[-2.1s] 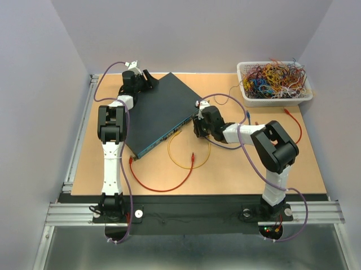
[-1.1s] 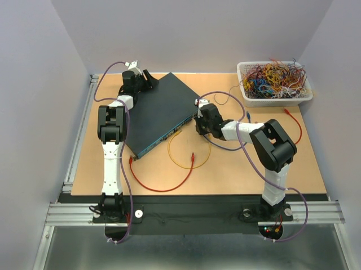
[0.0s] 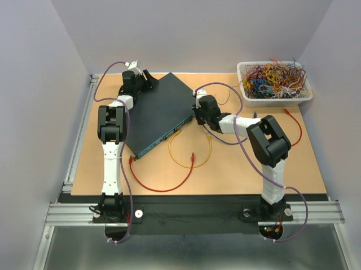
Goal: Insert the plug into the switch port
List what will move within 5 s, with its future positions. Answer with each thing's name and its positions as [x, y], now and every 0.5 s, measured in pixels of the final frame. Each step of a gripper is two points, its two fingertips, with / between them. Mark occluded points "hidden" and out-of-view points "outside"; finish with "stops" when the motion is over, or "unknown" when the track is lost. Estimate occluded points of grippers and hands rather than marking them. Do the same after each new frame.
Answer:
blue ethernet cable: [231, 131] [231, 131] [231, 131] [231, 131] [231, 131] [231, 130] [232, 127] [233, 125] stops
robot's right gripper: [197, 117]/[199, 116] [197, 116]/[199, 115] [195, 117]/[197, 116] [195, 117]/[196, 116] [194, 117]/[196, 116] [195, 117]/[197, 116] [196, 114]/[197, 113] [196, 112]/[197, 111] [196, 111]/[197, 110] [195, 110]/[196, 109] [194, 109]/[202, 102]

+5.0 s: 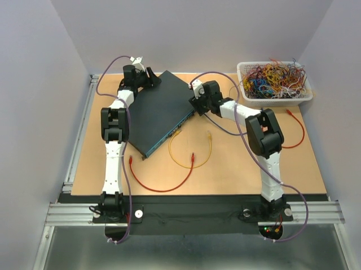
dark network switch: [156, 113] [159, 113] [167, 116] [174, 119] stops
blue ethernet cable: [234, 123] [236, 125] [241, 131] [244, 137] stops
yellow ethernet cable: [189, 151] [190, 153] [193, 158] [196, 166] [196, 167] [196, 166] [194, 165] [190, 167] stops
robot's left gripper: [156, 82]/[162, 81] [156, 82]/[162, 81] [172, 84]/[179, 84] [181, 89]/[189, 89] [173, 91]/[181, 90] [170, 92]/[178, 91] [166, 80]/[174, 80] [195, 114]/[203, 116] [204, 129]/[212, 133] [208, 134]/[213, 136] [212, 133]/[213, 134]
robot's right gripper: [194, 109]/[202, 102] [197, 100]/[210, 94] [202, 125]/[214, 123] [210, 139]/[218, 138] [214, 150]/[221, 150] [214, 153]/[216, 153] [208, 144]/[210, 143] [201, 146]/[202, 145] [200, 145]/[202, 144] [204, 142]/[206, 141] [203, 141]/[208, 139]

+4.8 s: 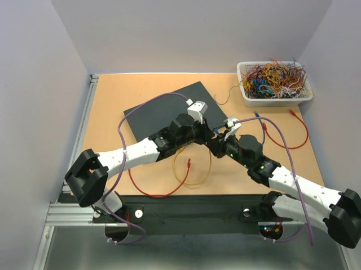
yellow ethernet cable: [192, 165] [187, 166] [186, 163] [177, 173] [180, 173] [184, 173] [182, 174] [184, 172] [189, 156] [191, 155] [192, 164]
red ethernet cable: [160, 181] [153, 181] [146, 179] stops
robot's left gripper: [212, 134]/[213, 134] [204, 134]/[205, 135] [191, 128]/[192, 129] [190, 143]/[191, 144] [192, 144]/[192, 146] [195, 144]/[195, 145] [197, 144]/[197, 146] [184, 127]/[192, 145] [163, 114]/[180, 121] [142, 106]/[158, 103] [134, 106]/[145, 100]
robot's right gripper: [205, 141]/[206, 140] [200, 145]/[209, 136] [198, 159]/[198, 150] [191, 155]/[189, 148] [190, 155]/[188, 150] [188, 156]/[186, 152] [186, 156]/[185, 154] [186, 154]/[185, 152] [187, 141]/[188, 139] [186, 132]/[188, 131] [181, 156]/[183, 155]

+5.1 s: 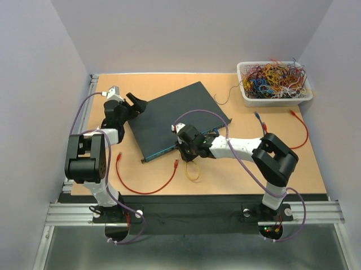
yellow ethernet cable: [192, 166] [184, 169] [180, 168] [175, 169] [176, 169] [190, 172] [165, 195] [175, 183] [173, 187] [170, 180] [169, 179]
red ethernet cable: [146, 179] [145, 179] [140, 180] [133, 180] [133, 180] [133, 180] [133, 180] [131, 180] [130, 180] [126, 179] [126, 179]
robot's left gripper: [136, 108]/[146, 102] [129, 96]/[139, 90] [133, 97]/[141, 91] [136, 98]/[143, 92] stops
robot's right gripper: [181, 159]/[183, 158] [177, 158]/[178, 157] [176, 153]/[178, 152] [175, 153]/[177, 153] [176, 152]/[178, 152] [177, 152]/[178, 151] [153, 181]/[153, 179] [179, 176]/[180, 175] [181, 169]/[183, 168] [178, 156]/[179, 155] [175, 154]/[177, 153]

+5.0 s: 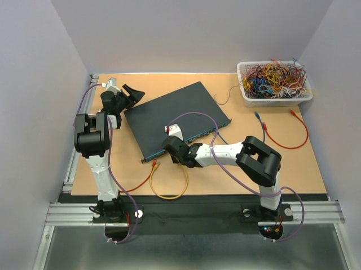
robot's right gripper: [175, 154]/[177, 153] [175, 153]/[176, 152] [174, 153]/[176, 152] [174, 151]/[175, 150] [173, 151]/[175, 150] [171, 148]/[172, 147] [164, 148]/[171, 143] [170, 142]/[176, 139] [171, 153]/[175, 151] [173, 154]/[173, 153] [172, 153]/[172, 153]

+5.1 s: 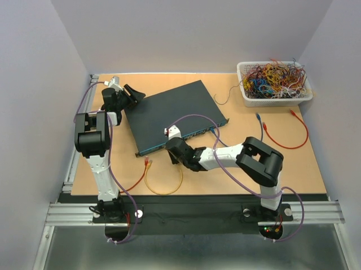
dark network switch: [172, 115] [169, 108] stops
blue ethernet cable: [241, 137] [234, 138] stops
yellow ethernet cable: [164, 174] [153, 165] [153, 165] [153, 165] [153, 165] [153, 165] [153, 165] [153, 165] [153, 165] [151, 164] [150, 164]
red ethernet cable: [119, 179] [103, 176] stops
robot's left gripper: [140, 98]/[145, 95] [140, 98]/[145, 95] [140, 98]/[145, 95] [136, 97]/[144, 92] [143, 101]/[154, 97] [127, 114]/[139, 107] [125, 128]/[136, 122] [129, 131]/[138, 126] [130, 131]/[137, 127] stops
robot's right gripper: [171, 152]/[172, 152] [162, 142]/[162, 142] [153, 134]/[162, 131] [173, 132]/[185, 128] [204, 124]/[214, 124] [174, 147]/[181, 144] [162, 141]/[169, 138] [158, 144]/[163, 142] [159, 143]/[160, 143] [158, 141]/[159, 141] [150, 141]/[160, 137]

